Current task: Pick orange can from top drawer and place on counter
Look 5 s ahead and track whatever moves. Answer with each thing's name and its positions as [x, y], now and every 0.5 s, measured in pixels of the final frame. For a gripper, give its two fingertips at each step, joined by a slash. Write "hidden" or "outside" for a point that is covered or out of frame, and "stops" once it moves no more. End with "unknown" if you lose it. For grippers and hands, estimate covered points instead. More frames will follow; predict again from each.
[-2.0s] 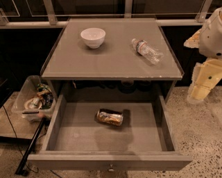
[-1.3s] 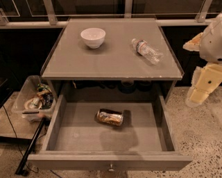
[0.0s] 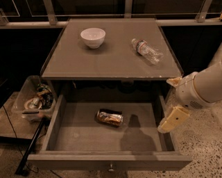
robot gripper: [160, 130]/[167, 81] [154, 132]/[162, 83] [140, 134]/[151, 89] [130, 135]/[143, 93] [122, 135]/[136, 96] [119, 136]/[132, 96] [112, 138]/[123, 99] [109, 139]/[119, 102] [106, 140]/[117, 104] [106, 133]/[113, 109] [106, 129]/[111, 112]

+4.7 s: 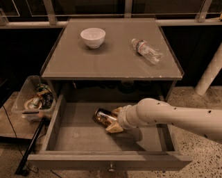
orange can: [107, 118] [106, 118] [110, 116] [115, 112] [123, 100] [130, 83] [131, 72] [126, 64] [124, 54] [125, 49] [122, 49]
robot gripper: [106, 130]/[112, 112] [107, 129]/[111, 112] [110, 127]/[115, 110] [116, 124]/[121, 106] [124, 112]/[128, 94] [132, 94]/[135, 76] [133, 83]/[136, 66] [129, 75]/[132, 58] [126, 65]/[131, 49] [124, 59]/[132, 44] [122, 59]/[130, 45]

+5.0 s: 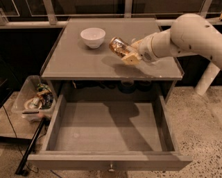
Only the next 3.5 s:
orange can: [122, 49] [116, 52] [113, 50] [112, 50] [114, 53] [115, 54] [115, 54] [114, 56]
robot gripper: [122, 59]/[130, 45] [117, 62]/[124, 47] [114, 60]/[120, 46] [113, 58]/[119, 45] [115, 62]/[121, 48] [116, 62]/[122, 49] [116, 63]/[122, 49] [116, 64]/[122, 50]

